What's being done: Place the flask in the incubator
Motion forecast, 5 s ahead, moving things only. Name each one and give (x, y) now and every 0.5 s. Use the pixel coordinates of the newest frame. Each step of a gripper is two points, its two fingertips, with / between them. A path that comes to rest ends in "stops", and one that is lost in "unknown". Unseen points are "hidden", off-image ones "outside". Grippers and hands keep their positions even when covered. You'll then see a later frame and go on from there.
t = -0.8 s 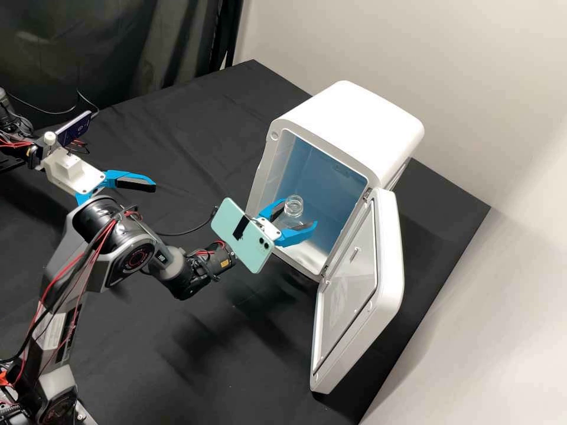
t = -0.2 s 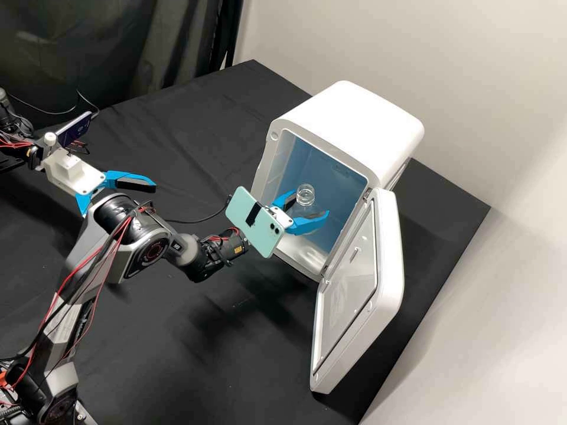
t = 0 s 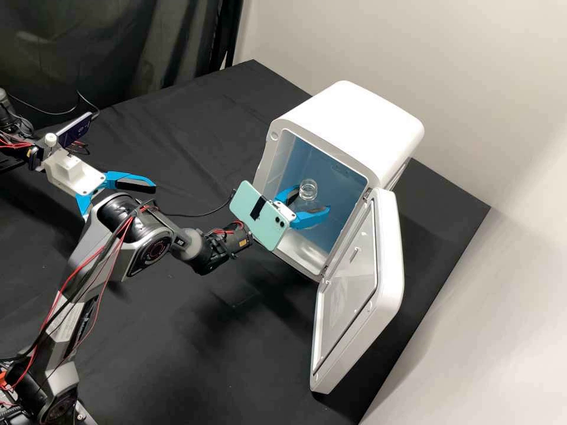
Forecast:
clear glass flask: (304, 207) (313, 195) (317, 193) (319, 192) (316, 194) (309, 199) (304, 203) (299, 208) stops
left gripper: (155, 189)/(95, 232) (155, 189)/(96, 234) (155, 191)/(98, 235) (156, 192)/(100, 237) (156, 192)/(102, 238) stops
right gripper: (299, 187)/(330, 208) (309, 175)/(339, 194) (312, 173)/(342, 191) (315, 173)/(343, 190) (311, 176)/(339, 193) (304, 182)/(331, 197) (297, 188)/(324, 202) (293, 193)/(320, 207) stops

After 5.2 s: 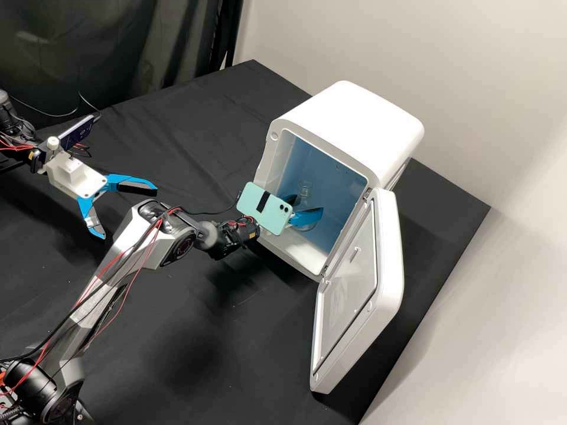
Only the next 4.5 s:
right gripper: (297, 196)/(323, 209) (298, 196)/(323, 210) (297, 196)/(325, 213) (292, 198)/(326, 217) (287, 199)/(327, 221) (286, 199)/(327, 222) (286, 201)/(328, 229) (285, 201)/(331, 235) stops

